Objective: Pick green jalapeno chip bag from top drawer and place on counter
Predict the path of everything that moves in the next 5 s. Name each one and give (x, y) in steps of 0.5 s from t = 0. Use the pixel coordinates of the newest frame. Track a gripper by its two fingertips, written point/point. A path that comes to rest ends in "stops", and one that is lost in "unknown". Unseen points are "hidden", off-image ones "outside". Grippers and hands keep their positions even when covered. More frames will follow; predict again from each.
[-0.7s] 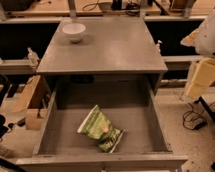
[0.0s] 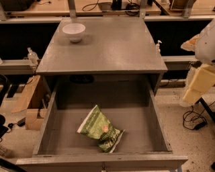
green jalapeno chip bag: (100, 129) (100, 129) (100, 129) (100, 129) (100, 129) (100, 129) (100, 129) (101, 132) (102, 134) (104, 133) (106, 126)
robot gripper with yellow fingers: (181, 47)/(182, 104) (160, 72)/(154, 123) (148, 82)/(138, 130) (140, 85)/(128, 129) (129, 91)/(117, 132) (117, 98)/(106, 135) (110, 103)/(99, 140) (105, 113)/(98, 138) (100, 123)/(96, 136) (97, 127)/(96, 132) (99, 119)/(98, 122)

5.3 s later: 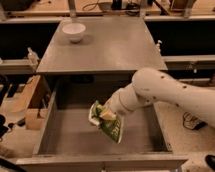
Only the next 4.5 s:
green jalapeno chip bag: (107, 121) (114, 97) (117, 80) (120, 65) (122, 50) (121, 42) (122, 30) (124, 25) (122, 27) (98, 44)
robot gripper with yellow fingers: (100, 113)/(99, 116) (107, 87)/(106, 91) (111, 69)/(110, 72) (114, 54)/(113, 57) (117, 38)/(116, 42) (116, 30)/(116, 34) (118, 19)/(118, 22) (120, 14)/(120, 17) (118, 15)/(117, 18) (112, 22)/(111, 26)

